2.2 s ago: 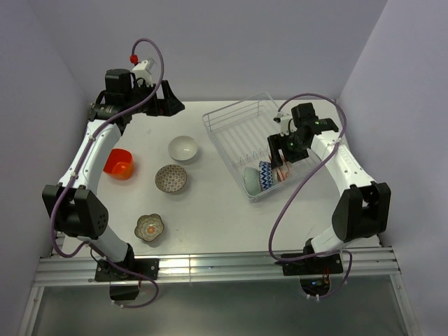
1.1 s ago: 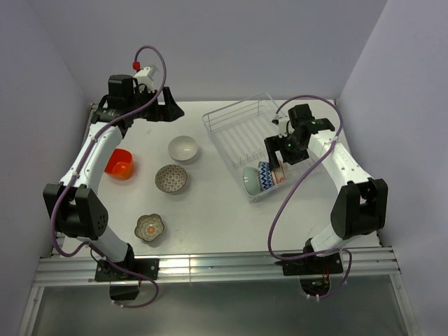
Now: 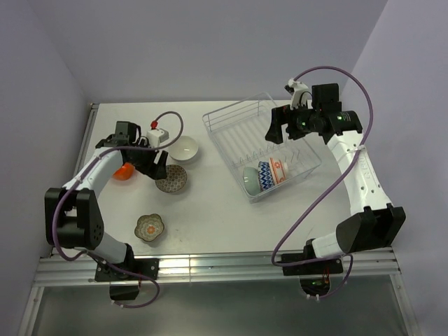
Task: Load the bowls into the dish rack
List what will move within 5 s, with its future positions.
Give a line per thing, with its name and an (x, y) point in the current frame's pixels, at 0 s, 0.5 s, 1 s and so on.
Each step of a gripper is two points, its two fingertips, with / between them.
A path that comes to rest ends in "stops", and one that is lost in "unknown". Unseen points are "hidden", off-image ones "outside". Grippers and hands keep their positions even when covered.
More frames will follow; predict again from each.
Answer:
brown lattice-patterned bowl: (171, 178) (171, 179) (173, 181) (205, 117) (213, 109) (217, 111) (221, 115) (220, 116) (220, 118) (221, 116) (218, 113)
robot's left gripper: (153, 168)/(166, 176) (157, 177)/(163, 181) (167, 176)/(167, 176) (197, 112)/(197, 112) (208, 106)/(208, 106) (212, 108)/(213, 108) (217, 112)/(217, 112) (218, 113)/(218, 113) (216, 114)/(219, 114) (218, 113)/(218, 113) (215, 111)/(216, 111)
robot's right gripper: (267, 137)/(286, 130) (265, 136)/(285, 131) (265, 132)/(284, 129) (254, 117)/(268, 119) (236, 118)/(248, 120) (226, 115)/(238, 119) (221, 114)/(233, 117) (222, 116)/(231, 118) (223, 117)/(232, 120) (224, 117)/(233, 120) (223, 121)/(233, 124)

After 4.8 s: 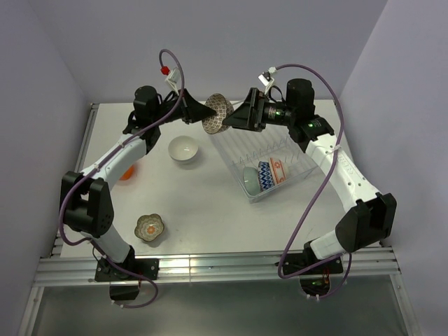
brown lattice-patterned bowl: (218, 113) (218, 113) (218, 113) (219, 115) (236, 117) (279, 133) (298, 152) (299, 158) (294, 161) (292, 163) (291, 164)
robot's left gripper: (216, 112)/(216, 112) (215, 111)/(215, 111) (216, 111)/(216, 111) (216, 112)/(217, 112) (210, 113)/(219, 114) (195, 115)/(208, 119) (190, 117)/(205, 121) (189, 118)/(204, 122) (188, 118)/(203, 122) (185, 118)/(201, 121) (182, 119)/(198, 123)
robot's right gripper: (223, 121)/(232, 124) (223, 116)/(233, 121) (223, 116)/(232, 120) (223, 115)/(232, 119) (236, 114)/(245, 116) (280, 134)/(295, 132) (293, 154)/(310, 150) (293, 159)/(309, 155) (287, 161)/(303, 157) (284, 165)/(301, 161) (283, 164)/(301, 161)

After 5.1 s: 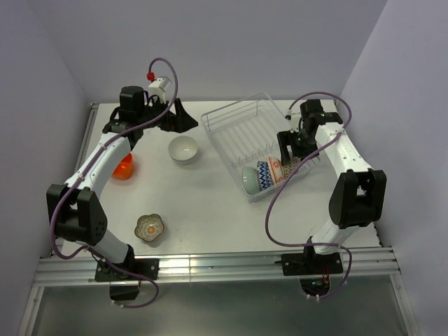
flower-shaped bowl: (149, 228) (149, 228) (149, 228) (149, 228) (149, 228) (155, 221) (183, 179) (224, 116) (240, 105) (244, 108) (244, 109)
robot's left gripper: (181, 120)/(197, 123) (177, 121)/(192, 126) (164, 156)/(173, 171) (155, 209)/(155, 223) (152, 215)/(152, 226) (153, 219)/(153, 219) (182, 172)/(182, 172) (222, 108)/(222, 108) (236, 101)/(236, 101) (242, 105)/(242, 105) (242, 105)/(242, 105)
robot's right gripper: (282, 164)/(301, 161) (280, 161)/(300, 158) (278, 150)/(299, 147) (275, 145)/(295, 141) (275, 144)/(295, 141) (275, 144)/(295, 141) (276, 136)/(293, 135) (270, 126)/(284, 126) (250, 117)/(263, 119) (246, 107)/(256, 110) (248, 108)/(255, 110)

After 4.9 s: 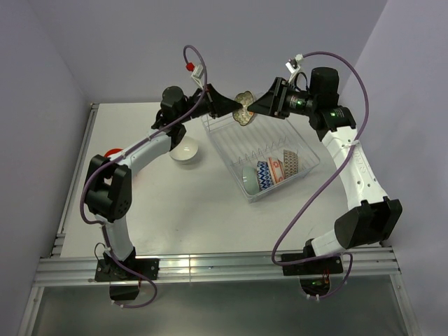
flower-shaped bowl: (244, 108) (244, 111) (260, 118) (296, 135) (311, 148) (311, 155) (308, 157) (306, 158) stops
robot's left gripper: (242, 105)/(242, 105) (239, 108)/(243, 108) (232, 110)/(239, 110) (229, 116)/(238, 117) (227, 118)/(236, 119) (226, 118)/(236, 119) (226, 118)/(236, 120) (226, 118)/(236, 120) (225, 121)/(235, 123) (223, 120)/(233, 122) (221, 120)/(231, 121)
robot's right gripper: (248, 108)/(255, 110) (247, 109)/(254, 111) (257, 111)/(265, 113) (298, 132)/(309, 134) (307, 147)/(319, 147) (304, 154)/(317, 152) (301, 155)/(313, 152) (298, 157)/(311, 154) (299, 158)/(312, 156) (298, 157)/(315, 155) (296, 157)/(316, 155)

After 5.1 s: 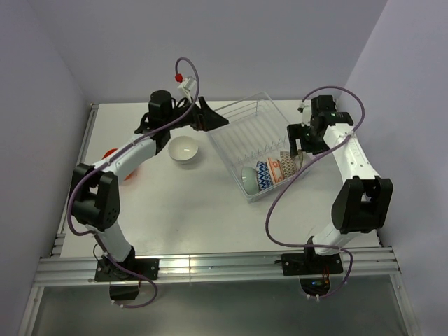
orange plastic bowl: (118, 164) (118, 164) (118, 164) (118, 163) (130, 154) (177, 136) (204, 143) (211, 142) (215, 143) stops
robot's left gripper: (217, 119)/(227, 121) (152, 119)/(167, 117) (118, 155)/(135, 160) (125, 169)/(136, 176) (139, 162)/(139, 163) (194, 155)/(194, 155) (210, 155)/(210, 155) (218, 156)/(218, 157) (221, 158)/(221, 158) stops
robot's right gripper: (292, 156)/(313, 154) (282, 133)/(303, 128) (262, 126)/(281, 121) (259, 127)/(279, 122) (256, 122)/(276, 119) (236, 114)/(255, 111) (222, 133)/(236, 125) (215, 140)/(230, 131) (216, 145)/(231, 137) (219, 143)/(231, 137) (219, 143)/(232, 137)

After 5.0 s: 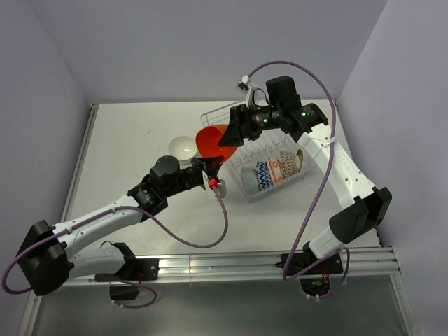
orange plastic bowl: (216, 143) (217, 143) (218, 144) (234, 132) (259, 121) (259, 118) (259, 117) (261, 113) (261, 112) (259, 113) (254, 114)
robot's left gripper: (223, 158)/(224, 159) (224, 158)/(224, 159) (223, 151)/(225, 162) (216, 144)/(222, 165) (177, 101)/(201, 120) (137, 108)/(164, 110) (121, 115)/(148, 114) (119, 118)/(145, 117) (116, 121)/(143, 119) stops
robot's right gripper: (219, 143)/(232, 137) (223, 142)/(233, 136) (224, 141)/(235, 136) (233, 130)/(248, 125) (250, 122)/(269, 115) (251, 119)/(269, 109) (249, 122)/(264, 110) (250, 123)/(264, 110) (250, 123)/(262, 109) (249, 125)/(261, 110) (244, 132)/(256, 115)

